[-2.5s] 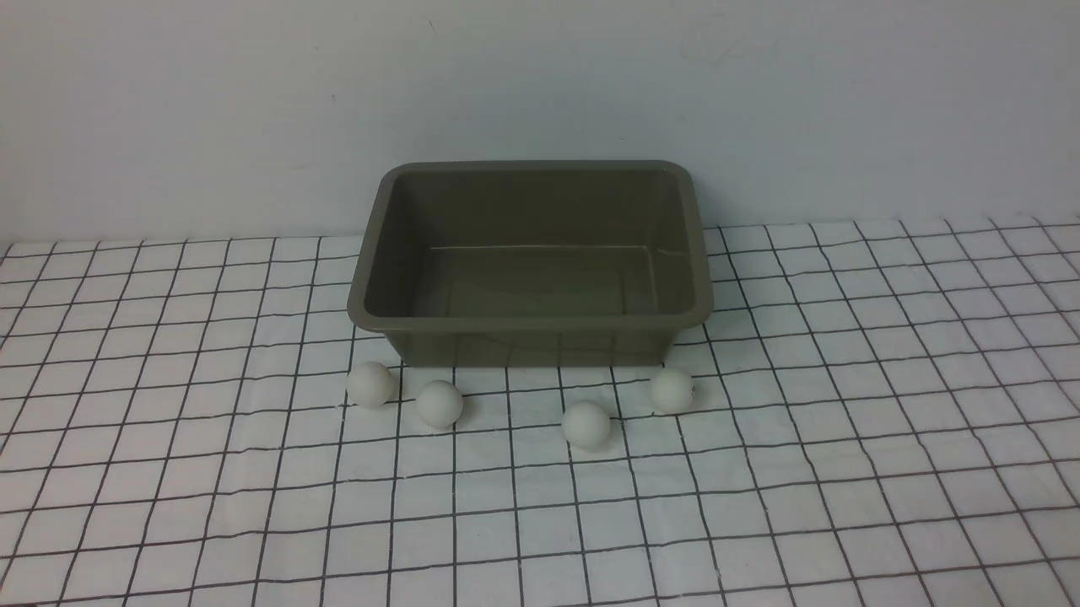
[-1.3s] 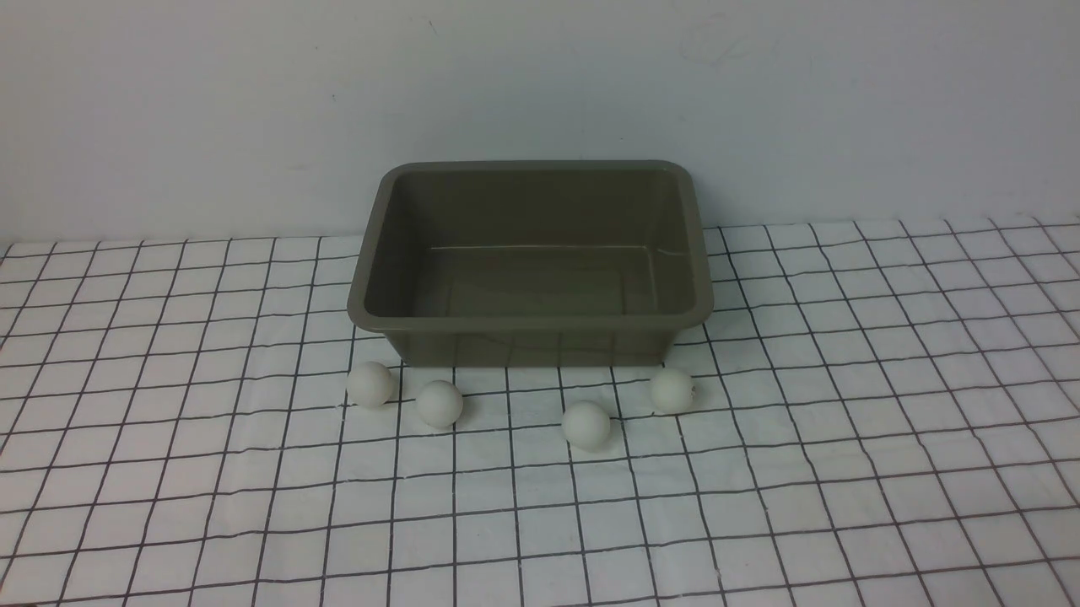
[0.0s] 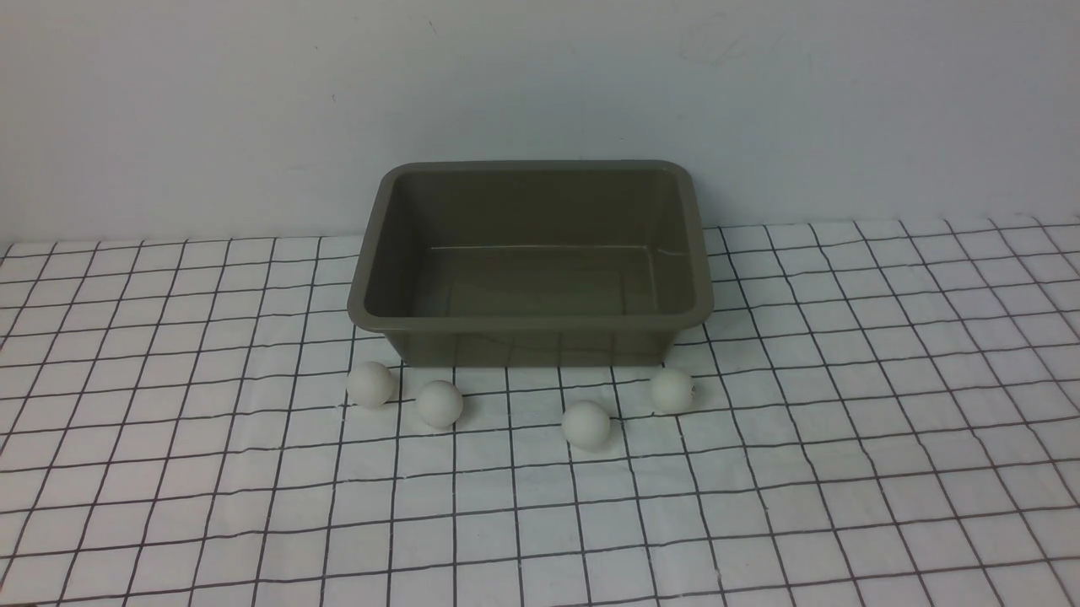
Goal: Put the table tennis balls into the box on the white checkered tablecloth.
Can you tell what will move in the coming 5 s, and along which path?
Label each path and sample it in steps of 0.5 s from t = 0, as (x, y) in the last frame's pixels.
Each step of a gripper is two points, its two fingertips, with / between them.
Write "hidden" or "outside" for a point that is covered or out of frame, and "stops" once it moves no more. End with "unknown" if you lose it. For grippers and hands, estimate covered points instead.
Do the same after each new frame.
robot's left gripper: outside outside outside (105, 577)/(105, 577) (112, 566)/(112, 566) (128, 557)/(128, 557) (102, 525)/(103, 525) (152, 517)/(153, 517) (64, 434)/(109, 450) (59, 421)/(127, 442) (65, 418)/(127, 436)
robot's right gripper: outside outside outside outside outside outside outside outside outside (903, 451)/(941, 419) (814, 369)/(846, 348)

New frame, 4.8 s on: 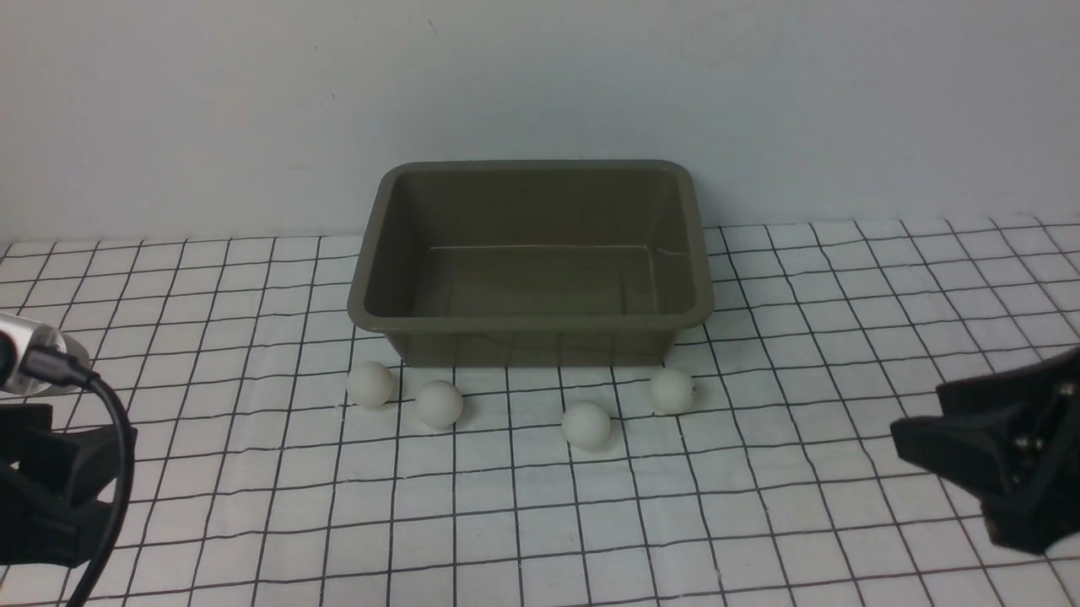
white table tennis ball: (672, 391) (672, 391) (672, 391) (665, 387) (658, 382) (662, 387) (667, 390) (670, 382) (678, 366) (694, 348) (696, 319)
robot's right gripper: (847, 382)/(882, 358) (765, 369)/(795, 348) (700, 376)/(728, 360) (674, 394)/(701, 380) (652, 417)/(677, 399) (655, 383)/(681, 366) (655, 385)/(681, 368) (647, 401)/(671, 386) (673, 357)/(698, 341) (692, 373)/(716, 354) (685, 295)/(711, 274)

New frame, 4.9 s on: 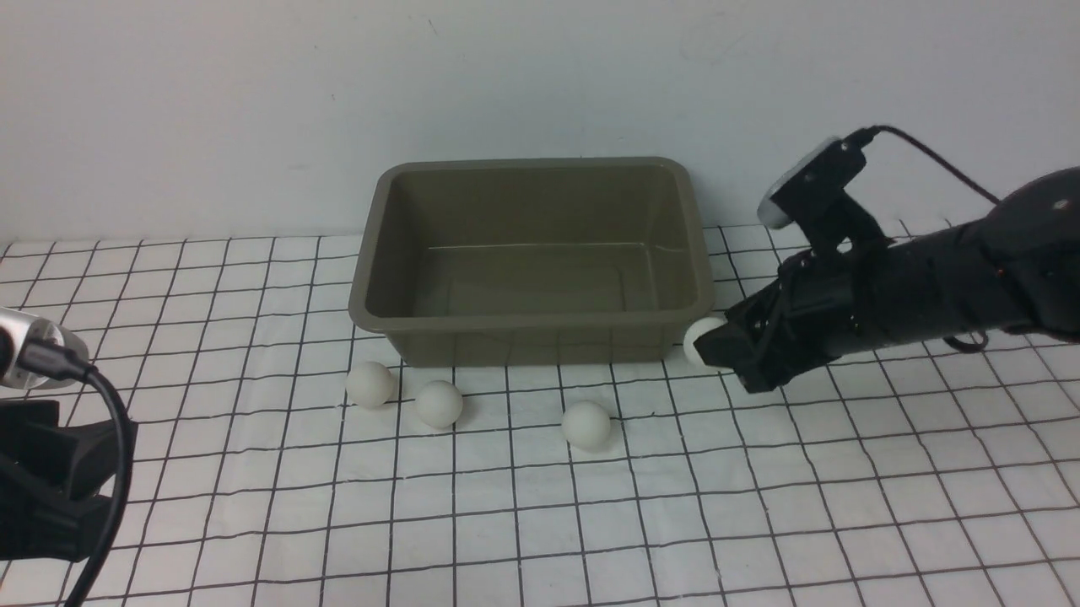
white table tennis ball: (705, 341) (660, 231) (606, 312) (430, 287) (435, 283) (436, 294) (437, 304) (438, 301) stops
robot's right gripper: (696, 327)/(721, 304) (647, 237)/(672, 221) (638, 226)/(683, 199) (696, 55)/(752, 13) (745, 191)/(800, 156) (643, 411)/(697, 367) (624, 442)/(676, 402) (573, 419)/(623, 386) (555, 438)/(604, 409) (563, 431)/(595, 414) (546, 403)/(579, 383)

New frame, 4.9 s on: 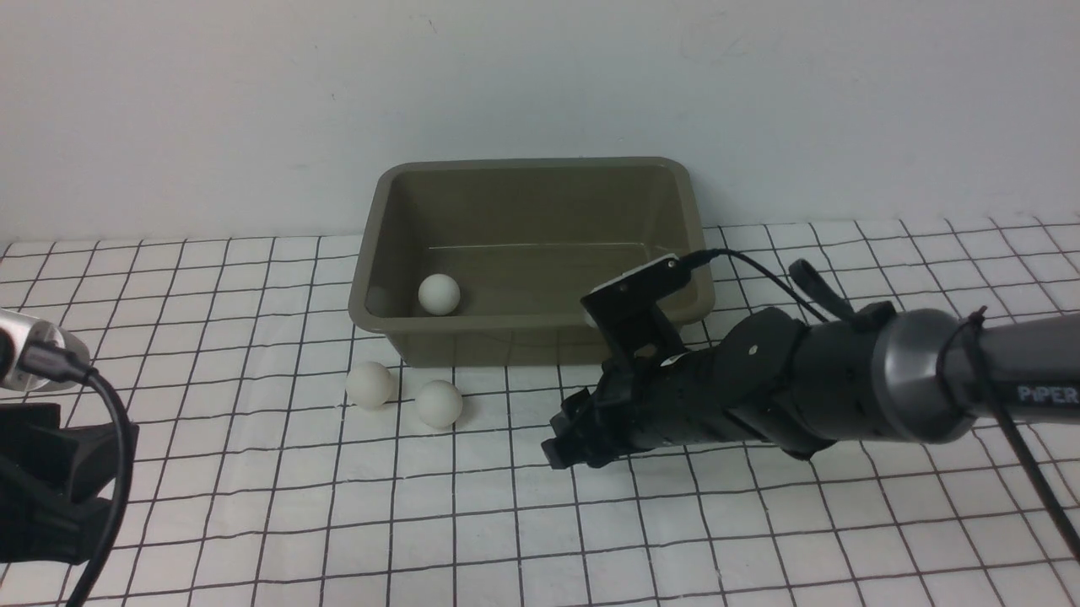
white table tennis ball: hidden (552, 356) (636, 212) (607, 310) (562, 278) (526, 250) (494, 251) (483, 244) (498, 248) (516, 250) (522, 250)
robot's left gripper: (68, 420)/(129, 438) (68, 420)/(129, 438) (68, 420)/(129, 438) (80, 415)/(141, 432) (83, 414)/(144, 430) (113, 408)/(170, 427) (226, 373)/(269, 387) (297, 351)/(328, 361) (338, 357)/(372, 371) (356, 378)/(383, 391) (300, 368)/(329, 380)
robot's right gripper: (554, 411)/(586, 393) (576, 288)/(610, 267) (604, 233)/(635, 218) (652, 49)/(708, 11) outside outside outside outside outside outside outside

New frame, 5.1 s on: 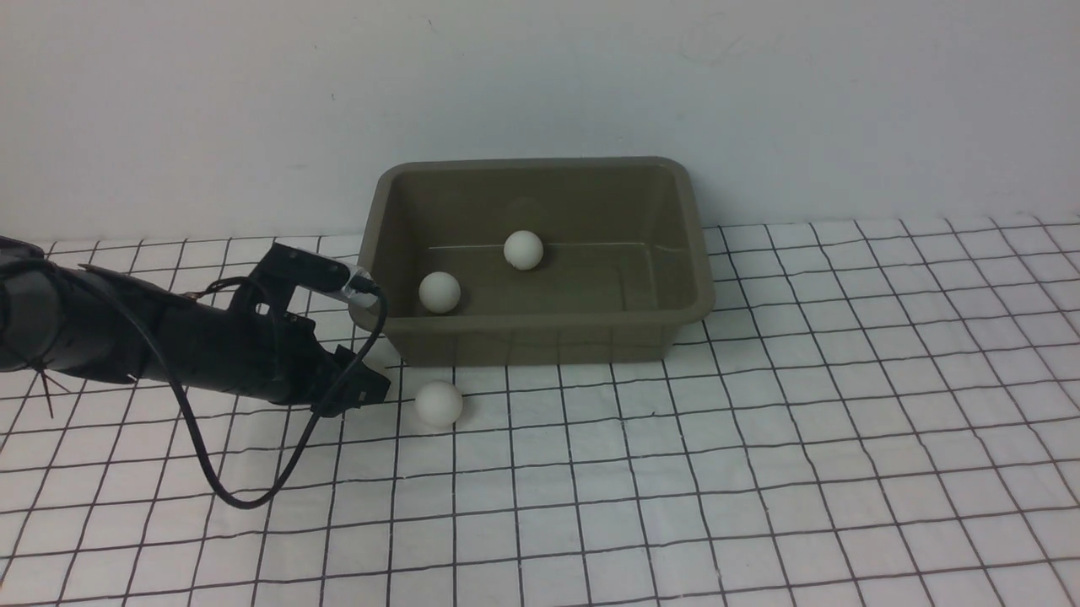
white table tennis ball: (370, 384) hidden (439, 244) (463, 269) (502, 311) (514, 328) (504, 329) (480, 329) (462, 329) hidden hidden
robot's left gripper: (318, 336)/(347, 347) (431, 244)/(459, 257) (299, 196)/(327, 204) (256, 288)/(270, 291) (288, 450)/(302, 451) (359, 376)/(372, 379) (396, 390)/(410, 393) (414, 428)/(436, 435) (409, 410)/(462, 429) (409, 369)/(465, 389) (434, 385)/(486, 404)

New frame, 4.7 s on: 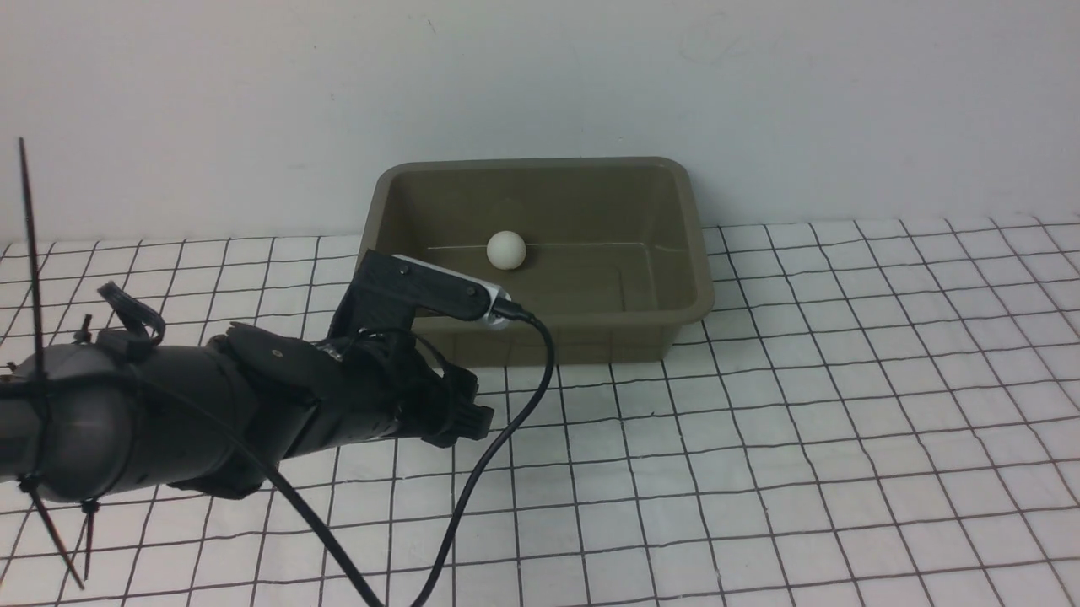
white table tennis ball: hidden hidden hidden hidden hidden hidden (466, 327) (430, 322) stops
white table tennis ball: hidden hidden hidden hidden hidden hidden (545, 224) (619, 241) (627, 239) stops
robot's left gripper: (421, 377)/(475, 397) (432, 391)/(484, 410) (435, 399)/(472, 413) (452, 412)/(489, 425) (512, 422)/(548, 436) (453, 254)/(490, 280) (468, 176)/(518, 207) (370, 60)/(436, 93) (387, 48)/(455, 81) (402, 49)/(469, 82) (462, 51)/(525, 89)

